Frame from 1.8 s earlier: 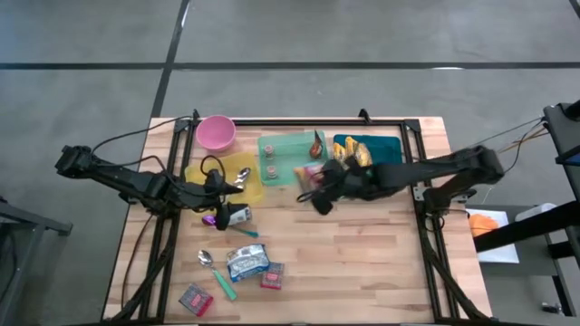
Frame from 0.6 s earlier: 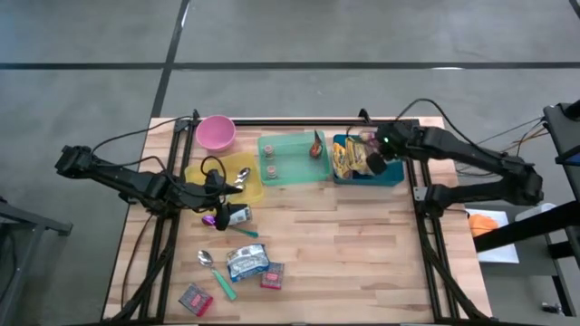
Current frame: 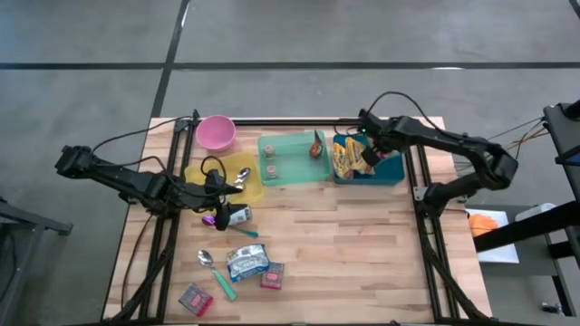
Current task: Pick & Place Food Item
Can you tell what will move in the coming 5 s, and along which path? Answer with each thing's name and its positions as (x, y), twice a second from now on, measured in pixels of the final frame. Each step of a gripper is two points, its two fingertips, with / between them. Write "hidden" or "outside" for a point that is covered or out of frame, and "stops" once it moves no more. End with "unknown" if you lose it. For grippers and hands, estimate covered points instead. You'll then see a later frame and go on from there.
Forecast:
light blue and pink snack packet: (375, 147) (375, 153) (374, 158) stops
robot's left gripper: (243, 191)/(247, 206) (243, 191)/(247, 206) (243, 191)/(247, 206) (243, 191)/(247, 206) (243, 191)/(247, 206) (243, 191)/(247, 206) (243, 191)/(247, 206) (243, 191)/(247, 206) (243, 191)/(247, 206) (243, 191)/(248, 205) (236, 206)/(240, 219)
robot's right gripper: (383, 143)/(383, 143) (375, 150)/(376, 150) (373, 159)/(373, 159) (366, 162)/(366, 162) (359, 168)/(363, 163) (359, 169)/(367, 160) (360, 167)/(368, 159) (343, 202)/(349, 191) (320, 237)/(323, 224) (306, 249)/(310, 237) (303, 257)/(306, 244)

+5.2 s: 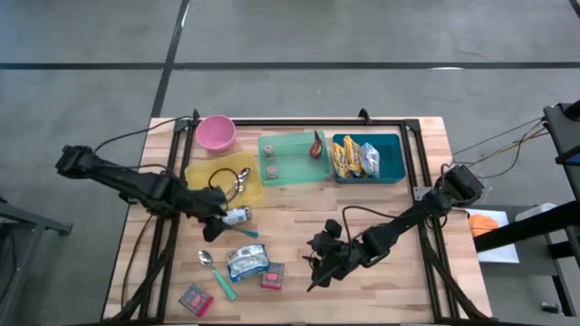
spoon with mint green handle: (217, 275) (217, 275) (217, 275) (217, 275) (217, 275) (217, 275) (217, 275) (220, 265) (222, 254) (223, 224) (225, 193)
blue and silver snack bag: (247, 262) (247, 262) (247, 262) (247, 262) (247, 262) (247, 262) (247, 262) (249, 254) (251, 247) stops
robot's left gripper: (227, 216)/(231, 229) (212, 248)/(211, 264) (215, 252)/(211, 269) (219, 257)/(213, 274) (220, 262)/(212, 279) (222, 263)/(214, 279) (221, 266)/(216, 275) (215, 267)/(214, 269) (219, 248)/(218, 250) (222, 188)/(223, 190) (222, 163)/(223, 165)

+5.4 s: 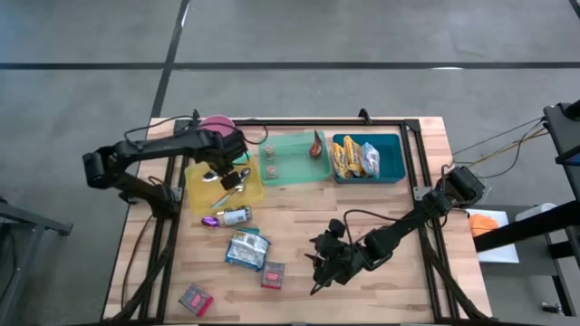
spoon with mint green handle: (226, 168) (222, 174) (219, 180) (222, 184) (223, 186) stops
robot's left gripper: (226, 167)/(227, 169) (223, 175)/(223, 176) (218, 181)/(219, 182) (220, 185)/(221, 187) (219, 188)/(220, 190) (224, 191)/(225, 192) (222, 186)/(224, 190) (224, 185)/(227, 189) (223, 184)/(228, 191) (216, 179)/(221, 190) (216, 182)/(220, 195)

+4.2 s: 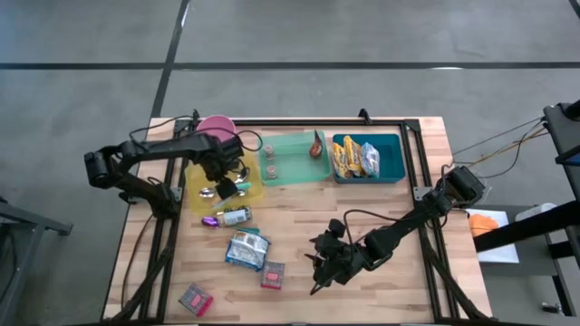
robot's left gripper: (219, 180)/(225, 190) (216, 179)/(221, 190) (218, 190)/(221, 204) (221, 201)/(223, 215) (221, 211)/(222, 224) (222, 208)/(224, 222) (226, 211)/(227, 225) (227, 213)/(229, 226) (226, 214)/(228, 229) stops
robot's right gripper: (305, 254)/(310, 242) (305, 254)/(310, 242) (305, 254)/(309, 242) (313, 249)/(316, 236) (331, 262)/(327, 248) stops

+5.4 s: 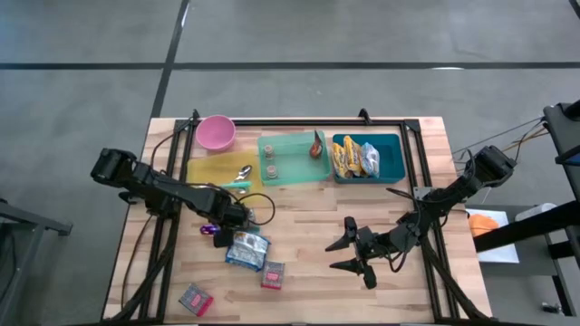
spice jar with white label: (237, 218) (237, 218) (244, 220) (266, 225) (268, 225) (268, 228) (267, 229) (267, 230) (269, 231) stops
robot's left gripper: (227, 215)/(228, 232) (226, 217)/(227, 232) (232, 219)/(232, 234) (254, 228)/(256, 243) (255, 234)/(259, 247) (254, 237)/(257, 249) (253, 238)/(255, 251) (253, 239)/(255, 251) (257, 241)/(259, 253) stops
robot's right gripper: (329, 266)/(325, 252) (329, 266)/(325, 252) (326, 258)/(324, 244) (316, 248)/(316, 234) (295, 250)/(295, 238) (283, 249)/(284, 240) (283, 245)/(285, 238) (282, 249)/(285, 235) (279, 241)/(279, 228) (279, 232)/(276, 221) (277, 230)/(275, 221)

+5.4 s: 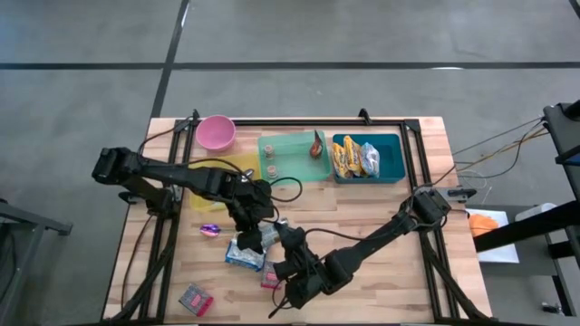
spice jar with white label: (273, 233) (273, 233) (275, 234) (280, 232) (285, 226) (299, 214) (308, 228) (299, 238) (286, 244) stops
robot's left gripper: (260, 242)/(261, 253) (258, 239)/(260, 255) (240, 205)/(245, 228) (234, 206)/(234, 232) (244, 210)/(241, 237) (246, 210)/(243, 237) (260, 212)/(258, 240) (271, 216)/(268, 243) (274, 224)/(268, 251) (279, 230)/(271, 257) (283, 237)/(274, 261)
robot's right gripper: (277, 230)/(275, 222) (276, 232)/(278, 222) (282, 232)/(286, 220) (279, 239)/(286, 224) (284, 236)/(292, 220) (297, 220)/(307, 204) (310, 241)/(311, 226) (292, 257)/(292, 241) (283, 256)/(283, 240) stops

